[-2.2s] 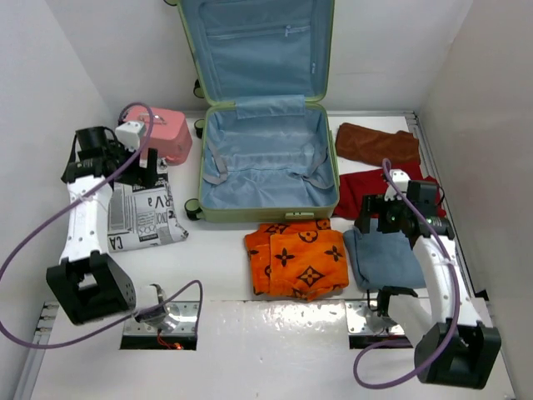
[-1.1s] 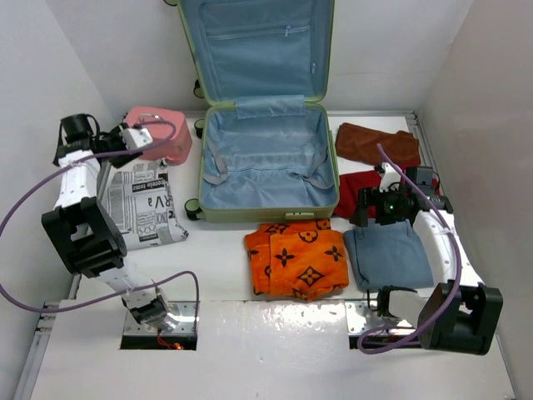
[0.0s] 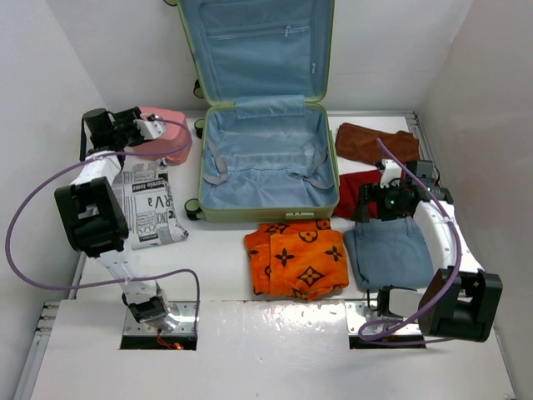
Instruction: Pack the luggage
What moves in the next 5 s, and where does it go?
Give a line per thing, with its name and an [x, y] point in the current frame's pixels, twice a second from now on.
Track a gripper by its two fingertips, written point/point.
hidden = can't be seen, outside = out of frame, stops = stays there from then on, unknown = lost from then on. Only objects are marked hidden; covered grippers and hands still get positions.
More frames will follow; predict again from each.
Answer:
pink vanity case: [159, 135] [161, 136] [162, 134] [164, 131] [193, 102] [252, 111] [252, 132] [243, 129] [240, 127] [244, 130] [245, 130]
robot's left gripper: [136, 112]/[145, 126] [147, 109]/[155, 125] [150, 109]/[150, 110] [141, 109]/[141, 110] [164, 67]/[165, 68] [232, 78]/[233, 79] [242, 104]/[242, 105] [234, 100]/[235, 101] [236, 100]/[236, 101] [231, 104]/[235, 115] [234, 101]/[235, 103]
robot's right gripper: [353, 217]/[378, 214] [356, 217]/[381, 215] [357, 216]/[382, 214] [358, 214]/[383, 212] [358, 213]/[383, 210] [361, 210]/[388, 208] stops

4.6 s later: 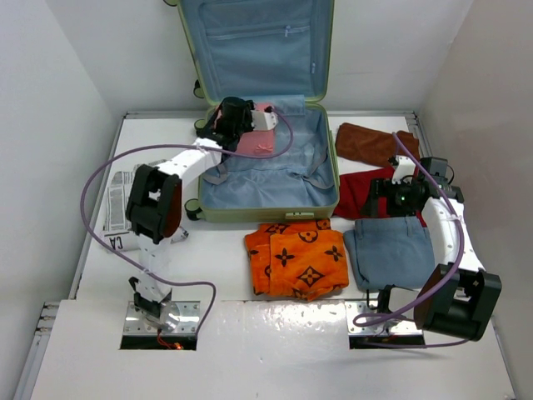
orange patterned garment: [297, 260] [297, 260] [297, 260] [297, 260] [297, 260] [297, 260] [297, 260] [296, 259] [294, 257] [298, 249] [299, 219]
robot's left gripper: [232, 105]/[235, 117] [232, 86]/[232, 86] [237, 101]/[237, 101] [235, 109]/[235, 109] [189, 61]/[217, 77] [142, 123]/[175, 129] [130, 129]/[164, 132] [136, 136]/[168, 137] [136, 141]/[167, 141] [138, 141]/[170, 143] [142, 141]/[173, 146]
robot's right gripper: [362, 212]/[387, 211] [362, 211]/[386, 210] [361, 210]/[384, 211] [360, 210]/[383, 211] [355, 210]/[378, 205] [334, 250]/[352, 247] [323, 261]/[347, 263] [311, 257]/[335, 260] [319, 257]/[321, 256] [314, 238]/[316, 235] [307, 183]/[307, 180]

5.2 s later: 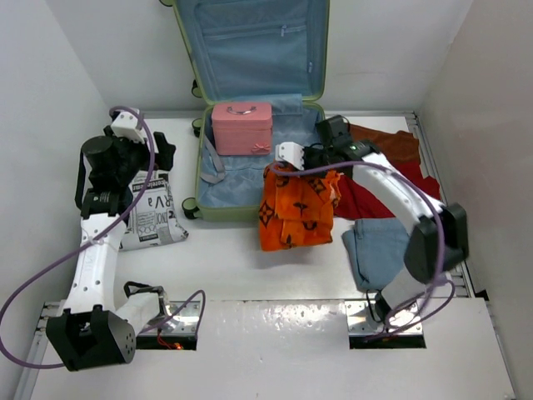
orange patterned garment: [298, 206] [288, 170] [287, 166] stops
newspaper-print garment: [142, 208] [142, 208] [142, 208] [142, 208] [142, 208] [142, 208] [141, 197] [143, 185] [162, 152] [209, 135] [237, 146]
robot's left gripper: [143, 141]/[174, 146] [148, 147]/[177, 151] [145, 151]/[174, 154] [133, 183]/[163, 186] [138, 215]/[151, 237] [145, 227]/[153, 252] [141, 213]/[146, 226] [146, 206]/[147, 207] [146, 140]/[148, 143] [195, 106]/[197, 109] [222, 142]/[223, 145]
robot's right gripper: [303, 170]/[303, 167] [294, 140]/[294, 137] [295, 142]/[298, 122] [299, 123]/[314, 95] [308, 172]/[325, 145] [312, 180]/[329, 154] [313, 178]/[329, 153] [316, 184]/[332, 159] [324, 194]/[341, 168] [332, 201]/[350, 176] [334, 200]/[352, 177]

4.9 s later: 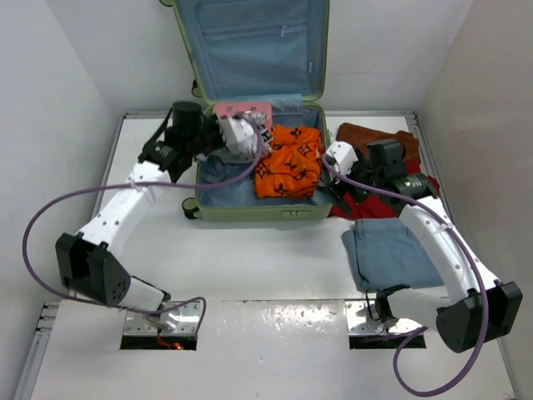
newspaper-print garment: [236, 142] [238, 178] [240, 181] stops
robot's left gripper: [221, 129]/[222, 131] [235, 183]/[235, 186] [242, 191]/[241, 197] [227, 173]/[234, 198] [226, 137]/[241, 160] [255, 179]/[264, 188] [262, 195]/[269, 200] [243, 175]/[266, 189] [212, 124]/[245, 131] [185, 127]/[218, 130] [176, 129]/[208, 129]
robot's right gripper: [334, 201]/[351, 177] [335, 201]/[352, 178] [338, 204]/[355, 181] [338, 204]/[355, 181] [339, 204]/[357, 181] [339, 205]/[357, 182] [341, 205]/[359, 183] [364, 215]/[388, 202] [344, 253]/[366, 241] [353, 260]/[378, 253] [350, 260]/[377, 253]

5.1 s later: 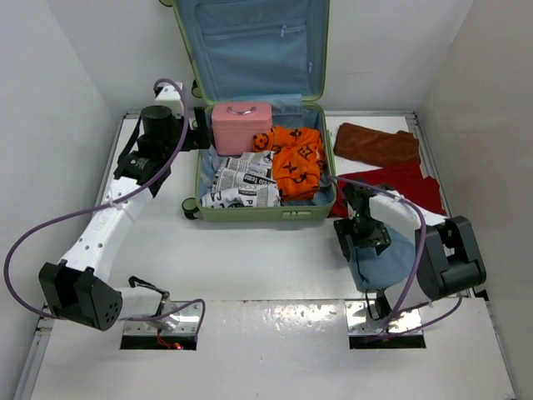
folded blue jeans: [393, 253] [393, 254] [390, 252] [368, 218] [330, 171] [290, 163] [252, 171] [242, 172] stops
robot's left gripper: [175, 129]/[207, 129] [175, 132]/[205, 130] [176, 129]/[206, 127] [175, 135]/[204, 133] [173, 141]/[203, 139] [158, 144]/[188, 139] [149, 152]/[178, 145] [149, 161]/[177, 154] [152, 158]/[179, 152] [156, 146]/[187, 146] [156, 147]/[187, 147]
robot's right gripper: [350, 260]/[377, 254] [353, 260]/[374, 257] [355, 251]/[356, 251] [363, 205]/[364, 205] [322, 153]/[323, 153] [261, 156]/[263, 156] [225, 167]/[226, 167] [204, 169]/[216, 172] [237, 147]/[252, 150] [375, 147]/[401, 148] [371, 204]/[397, 202]

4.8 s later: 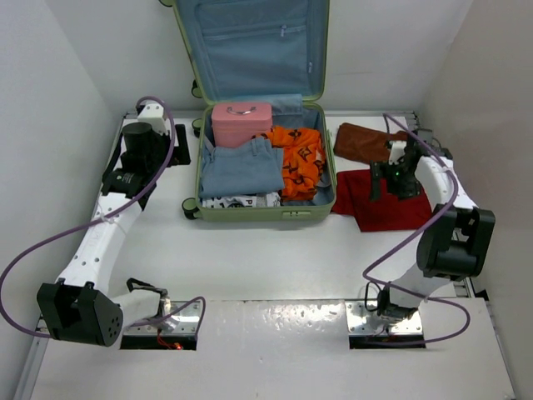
red garment: [390, 198] [388, 197] [383, 192] [350, 155] [308, 133] [305, 151] [301, 168] [300, 175] stops
robot's right gripper: [371, 200]/[398, 199] [374, 203]/[401, 201] [384, 201]/[385, 200] [376, 154]/[377, 154] [313, 118]/[313, 118] [304, 157]/[304, 157] [306, 195]/[323, 188] [347, 127]/[372, 124] [371, 139]/[396, 145] [363, 156]/[387, 159] [382, 146]/[382, 146]

